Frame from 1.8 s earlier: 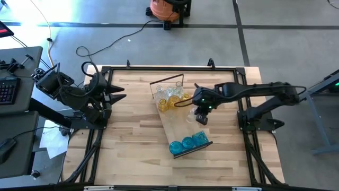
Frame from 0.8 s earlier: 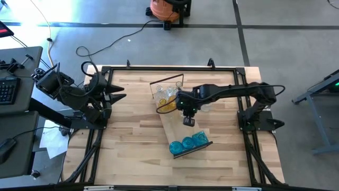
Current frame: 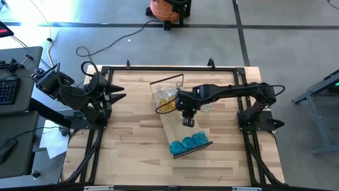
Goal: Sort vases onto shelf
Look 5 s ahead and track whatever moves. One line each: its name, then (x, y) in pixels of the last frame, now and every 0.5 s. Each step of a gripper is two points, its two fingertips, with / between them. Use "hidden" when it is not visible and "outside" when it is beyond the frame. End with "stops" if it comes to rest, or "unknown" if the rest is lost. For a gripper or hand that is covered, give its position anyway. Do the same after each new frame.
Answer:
robot's right gripper: (183, 116)/(183, 115) (182, 117)/(182, 117) (182, 119)/(182, 116) (180, 116)/(180, 113) (191, 112)/(192, 110) (190, 115)/(190, 115) (186, 115)/(186, 115) (183, 116)/(183, 116) (183, 117)/(183, 117) (183, 118)/(183, 118) (190, 116)/(190, 116)

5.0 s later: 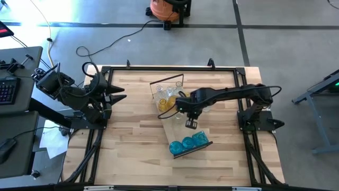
robot's left gripper: (125, 90)/(127, 95) (121, 88)/(123, 93) (109, 73)/(111, 77) (99, 69)/(101, 73) (99, 71)/(100, 76) stops
robot's right gripper: (190, 116)/(190, 116) (204, 100)/(204, 100) (210, 95)/(210, 95) (205, 98)/(205, 98) (205, 101)/(207, 98) (207, 102)/(209, 98) (207, 102)/(210, 99) (208, 102)/(211, 98) (208, 103)/(211, 100) (206, 104)/(209, 101) (208, 105)/(210, 103)

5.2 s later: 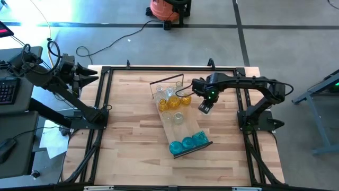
clear ribbed glass vase: (206, 108) (201, 108) (196, 111) (190, 114) (189, 114) (188, 115) (188, 115) (188, 114) stops
robot's right gripper: (208, 106)/(210, 104) (204, 107)/(206, 105) (197, 110)/(198, 108) (193, 112)/(195, 110) (193, 112)/(195, 109) (190, 113)/(192, 110) (190, 113)/(192, 110) (191, 110)/(193, 107) (191, 109)/(194, 105) (189, 109)/(192, 105) (187, 109)/(190, 105)

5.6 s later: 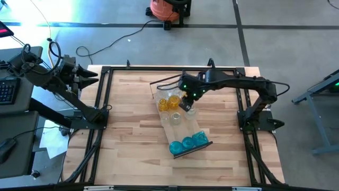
robot's left gripper: (99, 76)/(100, 80) (99, 76)/(100, 80) (96, 74)/(96, 79) (87, 80)/(85, 84) (105, 96)/(105, 98) (115, 113)/(115, 115) (120, 102)/(120, 105) (130, 104)/(131, 107) (132, 103)/(133, 106) (131, 101)/(133, 104) (131, 99)/(132, 102)
robot's right gripper: (184, 105)/(187, 101) (201, 97)/(201, 97) (199, 87)/(199, 87) (229, 85)/(229, 85) (241, 94)/(241, 94) (247, 98)/(247, 98) (266, 107)/(266, 107) (266, 102)/(266, 102) (252, 109)/(252, 109) (227, 116)/(227, 116) (218, 116)/(218, 116)

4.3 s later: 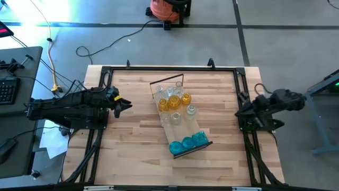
robot's left gripper: (132, 103)/(133, 106) (131, 100)/(132, 102) (131, 99)/(132, 102) (123, 96)/(124, 99) (131, 102)/(131, 105) (135, 104)/(134, 107) (135, 106)/(134, 108) (135, 106)/(135, 109) (137, 107)/(137, 111) stops
robot's right gripper: (237, 115)/(237, 115) (221, 116)/(221, 116) (215, 119)/(215, 119) (215, 120)/(215, 120) (215, 120)/(215, 120) (215, 120)/(215, 120) (215, 120)/(215, 120) (215, 120)/(215, 120) (215, 123)/(215, 123) stops

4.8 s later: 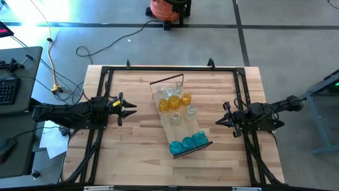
robot's left gripper: (137, 107)/(137, 111) (137, 106)/(137, 110) (134, 99)/(134, 103) stops
robot's right gripper: (215, 124)/(215, 124) (215, 122)/(215, 122) (213, 99)/(213, 99) (216, 90)/(216, 90) stops

